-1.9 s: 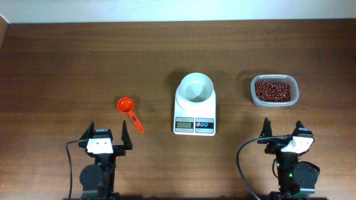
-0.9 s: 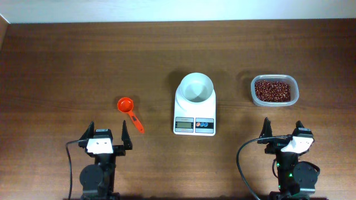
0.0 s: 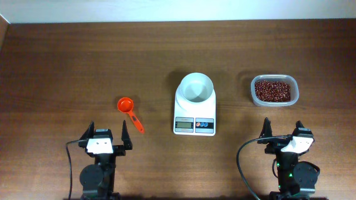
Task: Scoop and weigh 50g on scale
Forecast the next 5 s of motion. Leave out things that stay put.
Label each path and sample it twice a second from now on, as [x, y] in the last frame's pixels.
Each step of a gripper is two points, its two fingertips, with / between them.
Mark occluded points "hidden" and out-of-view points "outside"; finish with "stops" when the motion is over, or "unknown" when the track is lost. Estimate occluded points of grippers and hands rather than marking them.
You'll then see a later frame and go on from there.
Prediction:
robot's left gripper: [94, 122]/[124, 121] [94, 122]/[124, 121] [94, 122]/[124, 121] [93, 124]/[123, 122] [97, 109]/[128, 109] [112, 103]/[140, 108] [118, 106]/[145, 112] [105, 109]/[131, 103] [110, 113]/[126, 103] [110, 108]/[124, 101] [115, 103]/[123, 101]

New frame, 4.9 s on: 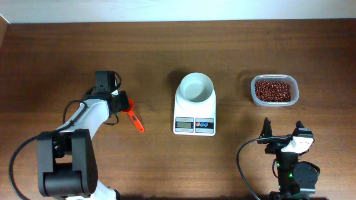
orange measuring scoop: [130, 113] [131, 110] [133, 104] [139, 106] [140, 107] [140, 110] [140, 112] [139, 117] [145, 125] [160, 132] [170, 135]
robot's left gripper: [115, 105]/[124, 102] [119, 104]/[122, 103] [118, 105]/[118, 105] [125, 105]/[125, 105] [125, 108]/[125, 108] [126, 114]/[126, 114] [126, 114]/[126, 114] [126, 125]/[126, 125] [122, 130]/[122, 130] [145, 136]/[145, 136] [159, 141]/[159, 141]
robot's right gripper: [267, 118]/[297, 122] [267, 118]/[297, 122] [267, 118]/[297, 122] [267, 118]/[297, 122] [257, 119]/[272, 122] [243, 127]/[253, 129] [229, 119]/[237, 131] [219, 128]/[226, 136] [207, 134]/[216, 137] [181, 147]/[192, 143] [181, 140]/[187, 140]

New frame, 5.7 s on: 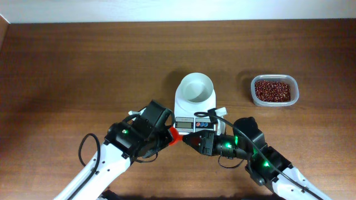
orange measuring scoop: [182, 137] [183, 138] [185, 142] [211, 145] [214, 138] [235, 112] [248, 107] [254, 110] stops
robot's left gripper: [164, 140]/[164, 140] [164, 139]/[164, 139] [158, 140]/[169, 135] [148, 142]/[174, 130] [164, 132]/[164, 132] [191, 134]/[191, 134] [201, 123]/[201, 123] stops
robot's right gripper: [184, 138]/[187, 138] [185, 138]/[186, 138] [186, 144]/[187, 144] [215, 148]/[215, 148] [220, 142]/[220, 142] [236, 116]/[236, 116] [250, 117]/[250, 117] [256, 116]/[256, 116] stops

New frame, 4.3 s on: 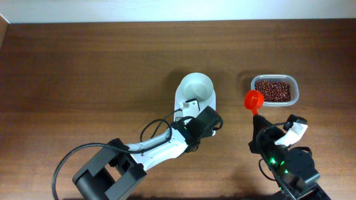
orange measuring scoop: [255, 110] [254, 111] [254, 111] [254, 112] [253, 114] [252, 115] [251, 115] [251, 115] [251, 115] [251, 116] [248, 117]
robot's left gripper: [200, 124]/[200, 124] [199, 124]/[199, 124] [199, 125]/[199, 125] [190, 126]/[190, 126] [182, 117]/[182, 117] [201, 126]/[201, 126] [199, 124]/[199, 124] [199, 124]/[199, 124] [198, 124]/[198, 124] [196, 128]/[196, 128] [168, 111]/[168, 111]
robot's right gripper: [256, 116]/[256, 116] [255, 116]/[255, 116] [255, 116]/[255, 116] [255, 118]/[255, 118] [253, 119]/[254, 119] [253, 119]/[253, 119] [253, 119]/[253, 119] [252, 119]/[253, 119] stops

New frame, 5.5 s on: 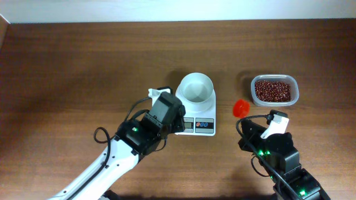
orange measuring scoop: [243, 117] [240, 124] [242, 124] [242, 124] [243, 124] [243, 124] [243, 125] [243, 126] [243, 126] [243, 126] [241, 123]
robot's left gripper: [176, 116]/[176, 116] [183, 121]/[183, 121] [198, 127]/[198, 127] [195, 125]/[195, 125] [198, 123]/[198, 123] [199, 123]/[199, 123] [200, 123]/[200, 123] [199, 123]/[199, 123] [199, 124]/[199, 124] [199, 123]/[199, 123] [175, 109]/[178, 109]
robot's right gripper: [244, 121]/[244, 121] [242, 127]/[242, 127] [243, 127]/[244, 128] [244, 127]/[244, 127] [244, 127]/[244, 127] [244, 127]/[244, 127] [244, 129]/[244, 129] [244, 129]/[244, 129] [244, 129]/[244, 129] [244, 129]/[244, 129] [245, 123]/[245, 124]

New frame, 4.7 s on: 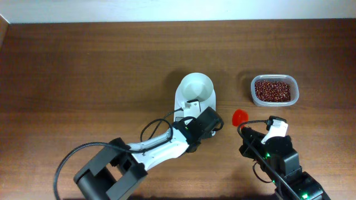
orange measuring scoop: [243, 126] [240, 121] [233, 121] [223, 127] [223, 128] [224, 131] [225, 131] [228, 128] [237, 124] [247, 122] [250, 126]
robot's left gripper: [198, 125]/[198, 125] [146, 111]/[176, 115] [144, 106]/[171, 124] [146, 109]/[169, 131] [147, 117]/[163, 143] [145, 114]/[160, 140] [145, 111]/[160, 137] stops
robot's right gripper: [244, 129]/[244, 129] [243, 121]/[243, 121] [233, 123]/[233, 123] [224, 129]/[224, 129] [224, 130]/[224, 130] [226, 134]/[226, 134] [227, 133]/[227, 133] [227, 133]/[227, 133] [240, 123]/[240, 123] [249, 124]/[249, 124] [250, 128]/[250, 128]

